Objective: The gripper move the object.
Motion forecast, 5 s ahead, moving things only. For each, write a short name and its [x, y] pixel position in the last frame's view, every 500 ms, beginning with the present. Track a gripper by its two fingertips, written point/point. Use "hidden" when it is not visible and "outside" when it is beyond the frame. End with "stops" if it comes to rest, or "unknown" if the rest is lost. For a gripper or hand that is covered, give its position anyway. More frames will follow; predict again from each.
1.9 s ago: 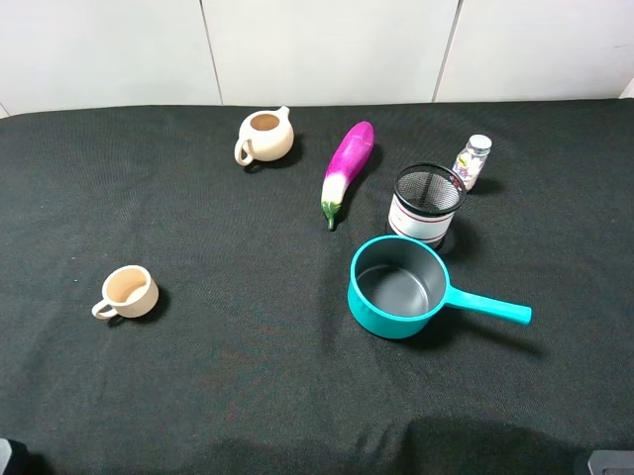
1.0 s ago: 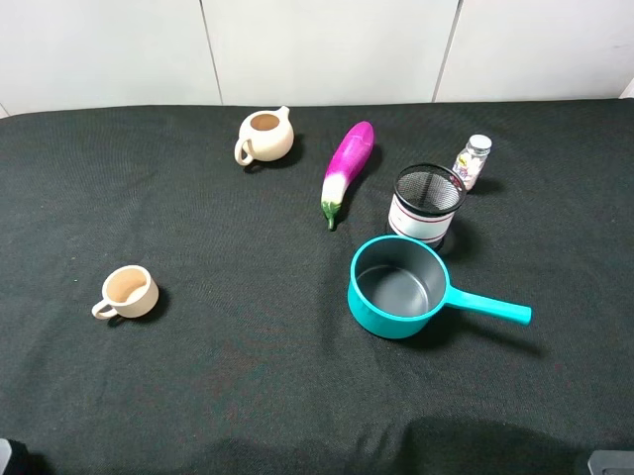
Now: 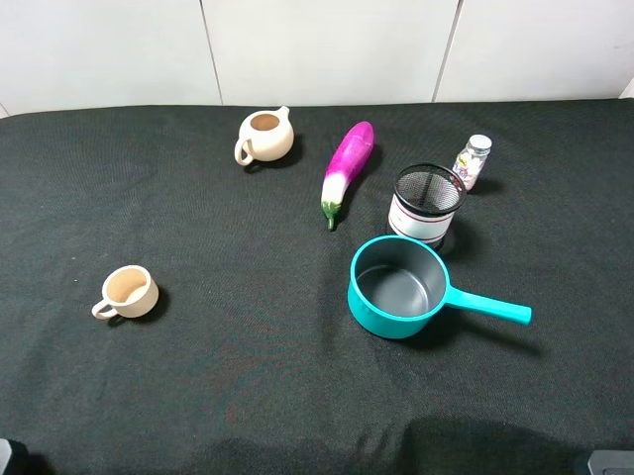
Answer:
black robot gripper: outside outside outside outside [0, 295]/[8, 302] [0, 278]/[16, 284] [0, 279]/[17, 285] [0, 278]/[20, 285] [0, 279]/[26, 286] [0, 280]/[48, 288] [6, 282]/[72, 291]

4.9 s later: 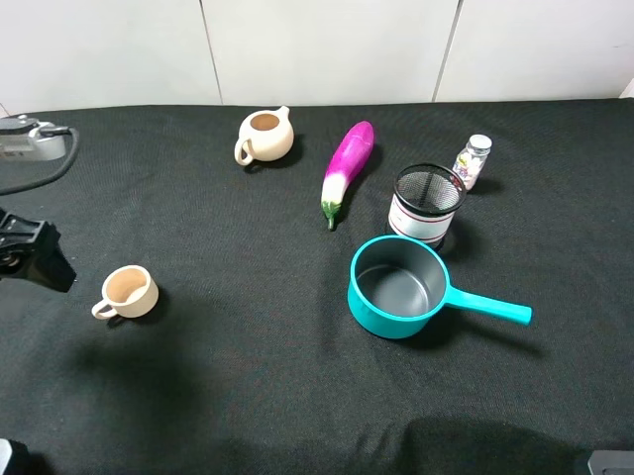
black robot gripper: [0, 281]/[66, 290] [38, 285]/[104, 295] [63, 286]/[128, 297] [69, 284]/[132, 296] [75, 282]/[137, 295] [80, 280]/[140, 294] [88, 284]/[147, 299] [99, 293]/[155, 310] [100, 297]/[153, 313] [101, 301]/[151, 316] [104, 301]/[148, 316]

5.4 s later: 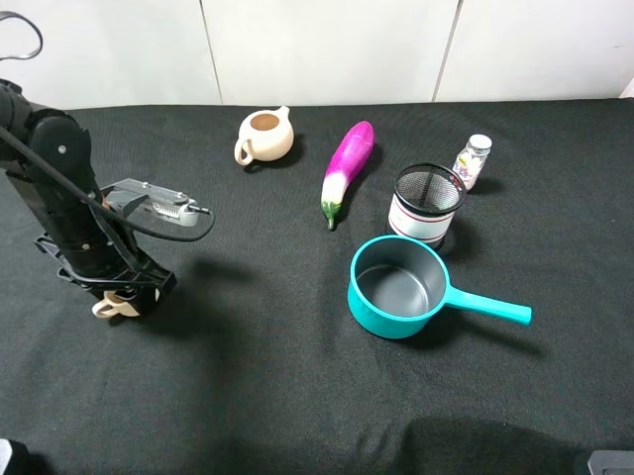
small beige cup: [128, 291] [137, 253] [149, 194] [155, 153] [155, 148] [164, 144] [178, 133] [186, 134] [190, 137] stops
black robot gripper: [107, 300]/[146, 314] [114, 264]/[157, 277] [124, 201]/[169, 216] [130, 159]/[175, 175] [130, 155]/[175, 170] [139, 151]/[183, 165] [155, 138]/[196, 153] [165, 140]/[204, 151] [171, 144]/[208, 154] [172, 141]/[207, 150] [175, 139]/[210, 147]

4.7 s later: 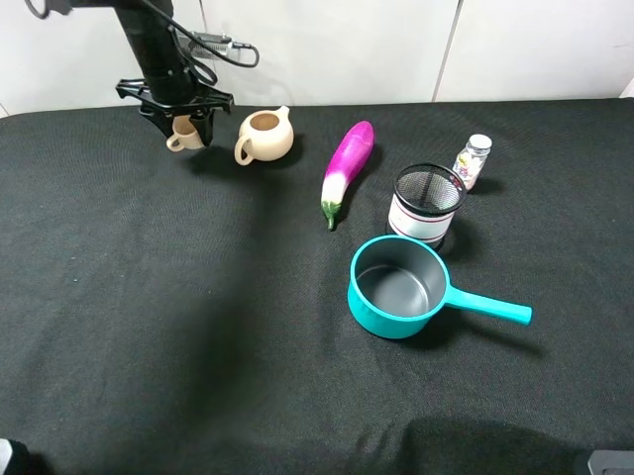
small beige cup: [190, 133] [195, 133] [199, 134] [203, 138] [206, 142] stops
black robot gripper: [172, 139]/[207, 146] [177, 140]/[212, 147] [182, 141]/[216, 147] [187, 146]/[220, 150] [189, 150]/[222, 154] [189, 151]/[224, 155] [184, 149]/[226, 153] [178, 140]/[224, 144] [130, 115]/[186, 122] [75, 88]/[143, 97] [39, 69]/[114, 80]

